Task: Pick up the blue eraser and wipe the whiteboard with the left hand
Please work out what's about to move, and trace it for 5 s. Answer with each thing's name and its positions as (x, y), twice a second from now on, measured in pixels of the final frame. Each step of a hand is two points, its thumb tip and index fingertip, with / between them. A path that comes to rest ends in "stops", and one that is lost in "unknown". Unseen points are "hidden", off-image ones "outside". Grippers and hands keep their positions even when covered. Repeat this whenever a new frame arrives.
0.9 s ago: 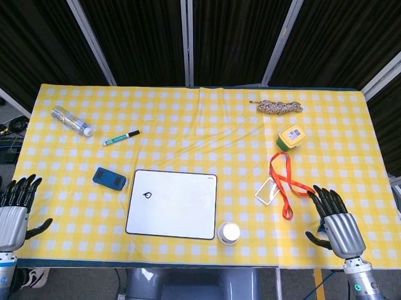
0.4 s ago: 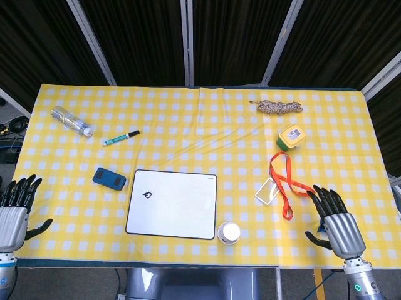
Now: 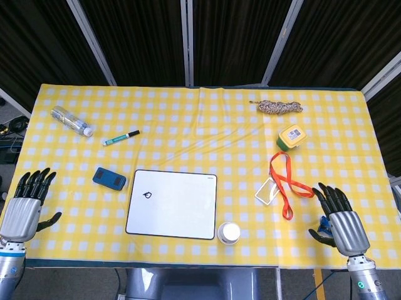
blue eraser: (110, 179) (110, 179) (110, 179) (110, 179) (110, 179) (120, 173) (144, 188) (155, 201) (153, 197) (161, 201) (162, 201)
left hand: (60, 213)/(55, 173) (88, 199)/(98, 167) (101, 193)/(114, 166) (107, 190)/(120, 167) (112, 189)/(122, 169) (125, 183)/(132, 164) (147, 198)/(155, 180) (158, 211)/(167, 193) (156, 207)/(165, 190) (163, 211)/(173, 193) (165, 211)/(174, 194)
right hand: (310, 230)/(313, 188) (316, 224)/(322, 183) (319, 222)/(327, 181) stops

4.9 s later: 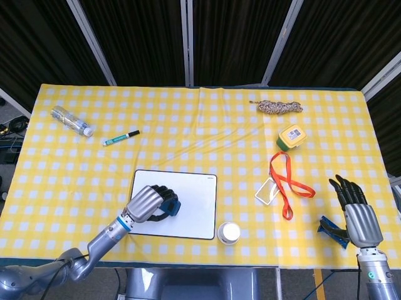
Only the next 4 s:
blue eraser: (165, 204) (149, 188) (160, 194) (162, 193) (159, 193) (166, 198) (143, 187) (112, 179) (105, 186)
left hand: (168, 214)/(177, 197) (153, 198)/(160, 181) (164, 204)/(172, 186) (165, 203)/(173, 186) (163, 203)/(171, 186) (169, 208)/(177, 192) (147, 197)/(155, 180) (117, 189)/(123, 171) (111, 196)/(117, 178)
right hand: (321, 221)/(330, 179) (319, 221)/(327, 181) (320, 220)/(329, 179) (320, 220)/(330, 179) (320, 221)/(328, 180) (320, 221)/(329, 180) (318, 222)/(327, 181) (315, 225)/(321, 183) (312, 227)/(318, 185)

